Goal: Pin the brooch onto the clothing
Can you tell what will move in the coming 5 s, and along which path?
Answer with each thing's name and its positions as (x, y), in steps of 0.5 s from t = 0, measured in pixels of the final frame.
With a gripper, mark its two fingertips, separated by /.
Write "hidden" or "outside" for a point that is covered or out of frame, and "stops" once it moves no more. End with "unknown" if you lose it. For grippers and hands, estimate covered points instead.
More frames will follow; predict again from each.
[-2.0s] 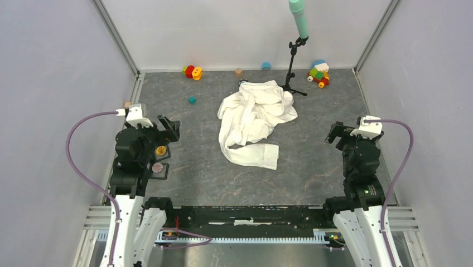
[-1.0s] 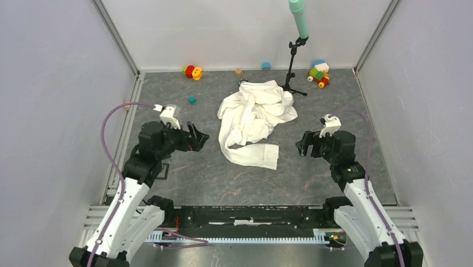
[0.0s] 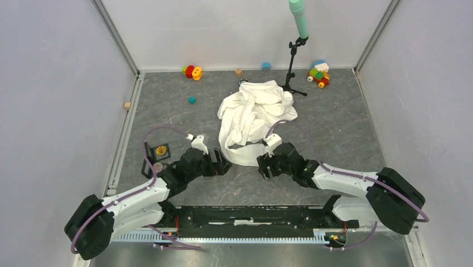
white button-up shirt: (254, 119) (254, 119) (257, 117) (274, 121) (315, 151) (316, 155) (316, 159) (317, 161) (317, 161) (308, 154) (286, 140)
robot's left gripper: (214, 164)/(230, 163) (207, 160)/(224, 157) (214, 128)/(233, 132) (212, 133)/(229, 144) (237, 148)/(250, 159) (267, 186)/(277, 197) (288, 209)/(297, 222) (294, 197)/(307, 207) (290, 190)/(297, 194) (271, 172)/(271, 172) (251, 121)/(251, 121)
robot's right gripper: (259, 169)/(273, 160) (263, 166)/(267, 163) (277, 142)/(277, 142) (331, 88)/(331, 88) (359, 77)/(359, 77) (329, 94)/(329, 94) (348, 104)/(348, 104) (346, 113)/(346, 113) (359, 117)/(359, 117) (347, 112)/(347, 112) (340, 96)/(340, 96)

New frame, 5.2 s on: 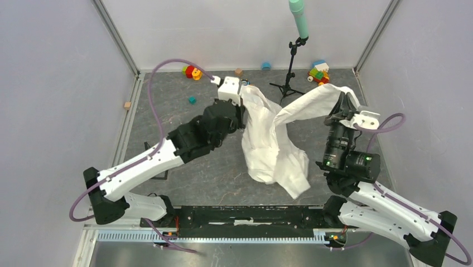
white button-up shirt: (279, 136) (270, 91) (270, 95) (257, 115) (247, 127) (245, 128) (245, 129) (246, 129) (247, 129) (258, 139) (275, 154)
robot's left gripper: (244, 107)/(244, 107) (203, 52)/(203, 52) (190, 48)/(190, 48) (220, 31)/(220, 31) (234, 66)/(234, 66) (235, 73)/(252, 77) (247, 129)/(264, 135) (249, 174)/(261, 181) (250, 182)/(257, 187) (273, 198)/(273, 198) (306, 202)/(316, 218)
robot's right gripper: (346, 90)/(346, 90) outside outside (426, 56)/(426, 56) (384, 73)/(384, 73) (355, 86)/(377, 90) (316, 108)/(338, 108) (289, 145)/(306, 142) (288, 149)/(305, 147) (291, 147)/(308, 144) (297, 143)/(317, 140)

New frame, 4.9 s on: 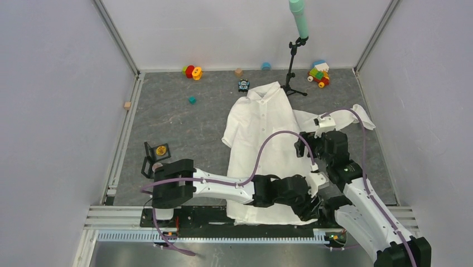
white button-up shirt: (275, 154) (275, 154) (275, 154) (275, 154) (271, 154) (261, 153) (253, 153) stops
robot's left gripper: (311, 204)/(318, 215) (274, 181)/(288, 197) (222, 138)/(238, 138) (216, 143)/(227, 142) (227, 136)/(227, 136) (207, 121)/(207, 121) (207, 127)/(207, 127) (207, 130)/(207, 130) (207, 131)/(207, 131) (207, 131)/(207, 131) (203, 131)/(203, 131)
robot's right gripper: (295, 144)/(315, 141) (297, 137)/(317, 134) (297, 147)/(316, 146) (299, 150)/(317, 150) (299, 154)/(316, 154) (298, 161)/(308, 161) (288, 164)/(297, 164) (281, 170)/(289, 170) (279, 173)/(285, 174) (280, 175)/(283, 175) (284, 175)/(284, 175)

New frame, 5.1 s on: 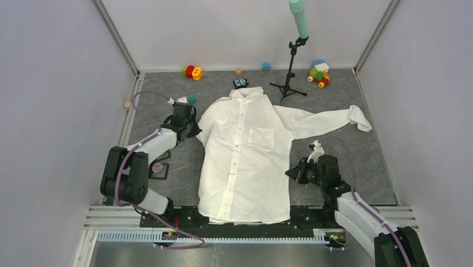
robot's left gripper: (197, 130)/(197, 130) (190, 125)/(190, 125) (192, 118)/(196, 117) (195, 139)/(211, 134) (197, 168)/(214, 165) (199, 171)/(213, 166) (198, 171)/(211, 166) (206, 178)/(214, 175) (216, 179)/(216, 179) (208, 178)/(208, 178) (202, 184)/(202, 184)
robot's right gripper: (287, 173)/(287, 173) (295, 166)/(295, 166) (298, 165)/(301, 165) (291, 171)/(303, 171) (290, 183)/(302, 182) (291, 185)/(299, 184) (300, 175)/(300, 175) (303, 172)/(303, 172) (302, 172)/(302, 172) (304, 175)/(304, 175) (305, 178)/(305, 178)

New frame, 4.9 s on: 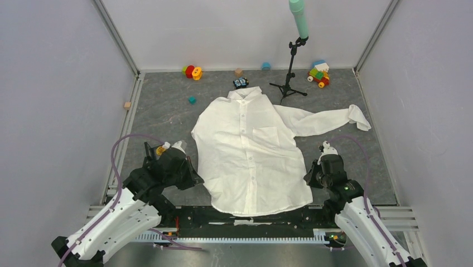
white button-up shirt: (256, 149) (253, 156) stops
robot's left gripper: (203, 181)/(203, 181) (186, 190)/(203, 187) (219, 158)/(237, 157) (222, 166)/(238, 166) (221, 170)/(236, 170) (219, 172)/(234, 172) (215, 167)/(232, 167) (180, 146)/(199, 139) (158, 135)/(174, 131) (159, 145)/(173, 142) (156, 151)/(170, 148)
robot's right gripper: (305, 178)/(305, 178) (295, 176)/(307, 177) (288, 149)/(306, 148) (276, 132)/(292, 130) (274, 125)/(290, 125) (277, 114)/(291, 117) (280, 115)/(295, 116) (285, 118)/(301, 116) (285, 141)/(297, 137) (284, 147)/(296, 144) (284, 148)/(296, 145)

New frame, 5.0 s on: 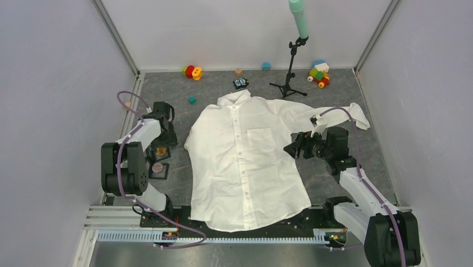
round gold brooch: (160, 150) (160, 150) (163, 150) (165, 148) hidden hidden hidden hidden hidden (249, 189) (250, 190)
robot's left gripper: (157, 151)/(171, 148) (157, 155)/(171, 151) (161, 153)/(168, 152) (166, 150)/(169, 149) (166, 148)/(166, 148) (169, 142)/(169, 142) (206, 144)/(206, 144) (234, 172)/(234, 172) (241, 189)/(241, 189) (244, 193)/(244, 193) (245, 190)/(246, 193)
robot's right gripper: (284, 148)/(296, 145) (285, 149)/(297, 146) (285, 150)/(297, 147) (285, 151)/(296, 148) (284, 151)/(296, 149) (284, 152)/(296, 149) (273, 157)/(281, 146) (265, 166)/(266, 154) (253, 180)/(251, 171) (249, 185)/(248, 180) (247, 184)/(247, 184)

